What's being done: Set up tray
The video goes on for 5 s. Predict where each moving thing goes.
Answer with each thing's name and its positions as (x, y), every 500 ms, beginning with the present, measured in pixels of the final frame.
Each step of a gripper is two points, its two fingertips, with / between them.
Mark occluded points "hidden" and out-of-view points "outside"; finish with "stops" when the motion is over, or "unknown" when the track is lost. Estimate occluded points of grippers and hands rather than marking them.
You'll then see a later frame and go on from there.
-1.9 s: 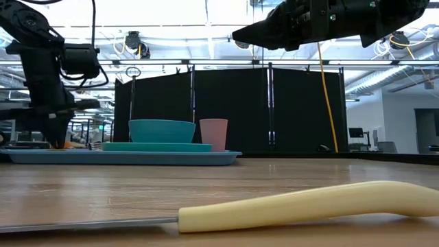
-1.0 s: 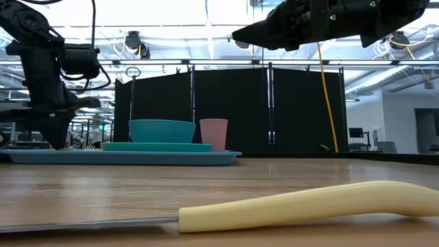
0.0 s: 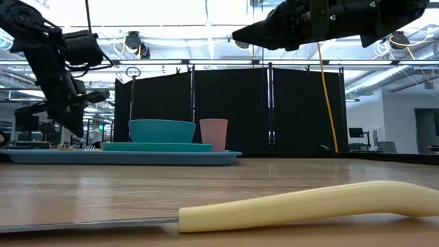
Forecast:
orange utensil: (67, 150) (67, 150) (67, 150) (67, 150) (67, 150) (67, 150) (67, 150) (67, 149) (63, 149) (58, 148) (58, 148)
robot's left gripper: (83, 136)/(83, 136) (73, 150)/(83, 149) (68, 155)/(79, 155) (64, 156)/(74, 156) (59, 157)/(70, 157) (60, 157)/(70, 158) (67, 156)/(69, 156) (67, 156)/(67, 156) (64, 151)/(64, 151) (60, 150)/(61, 150) (60, 149)/(63, 149)

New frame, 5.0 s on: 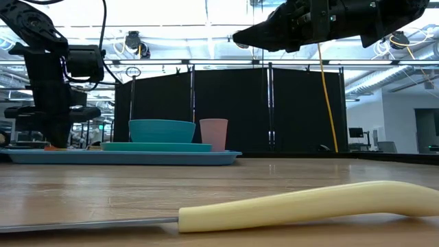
blue tray: (120, 157) (120, 157) (120, 157) (120, 157) (120, 157) (120, 157) (121, 157) (123, 157) (128, 157) (133, 157) (138, 157)
teal bowl: (162, 132) (162, 132) (162, 132) (162, 132) (162, 132) (162, 132) (162, 132) (164, 132) (168, 132) (172, 132) (177, 132)
teal plate: (156, 148) (156, 148) (156, 148) (156, 148) (156, 148) (156, 148) (157, 148) (159, 148) (162, 148) (166, 148) (171, 148)
pink cup: (213, 135) (213, 135) (213, 135) (213, 135) (213, 135) (213, 135) (214, 135) (215, 135) (218, 135) (221, 135) (225, 135)
metal fork: (98, 150) (98, 150) (100, 150) (100, 150) (100, 150) (100, 150) (100, 150) (101, 150) (104, 150) (107, 150) (110, 150)
orange utensil: (58, 148) (58, 149) (60, 150) (60, 150) (60, 150) (60, 150) (61, 150) (63, 150) (66, 150) (70, 150) (74, 150)
robot's left gripper: (60, 149)/(63, 149) (59, 148)/(62, 148) (60, 147)/(62, 148) (111, 120)/(113, 119) (141, 56)/(142, 53) (139, 36)/(139, 33) (137, 31)/(137, 28) stops
robot's right gripper: (230, 41)/(230, 41) (230, 41)/(230, 41) (230, 42)/(230, 42) (232, 50)/(232, 50) (235, 87)/(235, 87) (218, 132)/(218, 132) (228, 155)/(228, 155) (238, 162)/(238, 162) (253, 174)/(253, 174) (260, 182)/(260, 182) (266, 183)/(266, 183)

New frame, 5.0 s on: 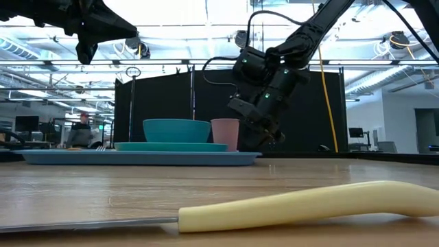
blue tray: (138, 157) (149, 158) (152, 158) (156, 158) (166, 159) (180, 159) stops
teal bowl: (177, 132) (187, 132) (189, 132) (193, 132) (202, 132) (215, 131) stops
teal plate: (171, 148) (180, 148) (182, 148) (186, 148) (195, 148) (209, 148) stops
pink cup: (225, 135) (233, 135) (235, 135) (240, 135) (247, 134) (257, 134) stops
metal fork: (110, 150) (116, 150) (117, 150) (120, 150) (125, 150) (132, 150) stops
orange utensil: (75, 150) (83, 150) (84, 150) (88, 150) (96, 150) (108, 150) stops
robot's left gripper: (137, 33)/(137, 30) (136, 35)/(136, 32) (136, 36)/(136, 33) (136, 36)/(136, 33) (139, 42)/(139, 39) (139, 41)/(139, 38) (139, 42)/(139, 39) (138, 39)/(138, 37) (140, 41)/(140, 39) (143, 80)/(144, 78) (144, 103)/(149, 100)
robot's right gripper: (267, 182)/(267, 182) (276, 180)/(276, 180) (281, 181)/(281, 181) (291, 184)/(291, 184) (296, 174)/(296, 174) (287, 162)/(287, 162) (280, 145)/(281, 145) (232, 72)/(233, 80) (221, 60)/(223, 74) (236, 68)/(231, 81) (252, 79)/(243, 91)

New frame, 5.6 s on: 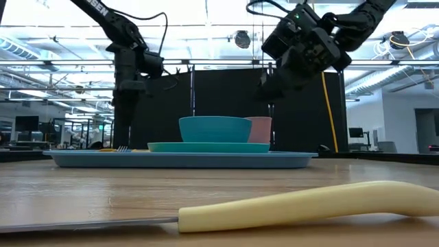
robot's left gripper: (125, 126)/(127, 125) (124, 126)/(124, 124) (122, 137)/(121, 135) (117, 146)/(116, 145) (114, 149)/(113, 148) (121, 148)/(119, 148) (123, 148)/(121, 147) (121, 148)/(121, 148) (121, 148)/(121, 148) (135, 137)/(135, 137) (128, 137)/(127, 137)
robot's right gripper: (259, 90)/(249, 100) (271, 104)/(261, 116) (276, 100)/(263, 113) (274, 98)/(261, 110) stops

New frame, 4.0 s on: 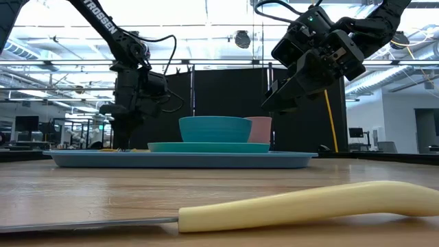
robot's left gripper: (121, 148)/(121, 148) (135, 137)/(135, 137) (128, 137)/(127, 137) (129, 138)/(126, 137) (121, 143)/(117, 142) (126, 143)/(123, 143) (121, 147)/(117, 147) (124, 148)/(121, 147) (123, 148)/(122, 147) (123, 148)/(123, 148) (126, 142)/(126, 142)

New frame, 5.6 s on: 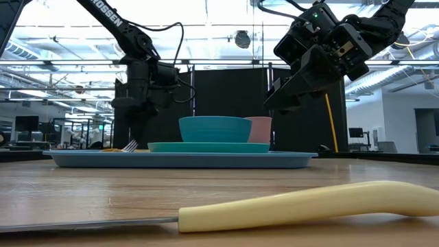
robot's left gripper: (137, 141)/(137, 141) (138, 141)/(138, 141) (139, 134)/(139, 134) (160, 87)/(161, 86) (160, 83)/(161, 83) (144, 62)/(145, 61) (117, 49)/(118, 47) (106, 30)/(106, 28) (102, 27)/(102, 26) stops
robot's right gripper: (277, 93)/(263, 107) (277, 93)/(263, 107) (277, 93)/(262, 107) (281, 99)/(267, 112) (280, 84)/(265, 101) (268, 43)/(254, 68) (245, 8)/(234, 43) (130, 27)/(132, 68) (59, 64)/(70, 101) outside outside/(13, 148)

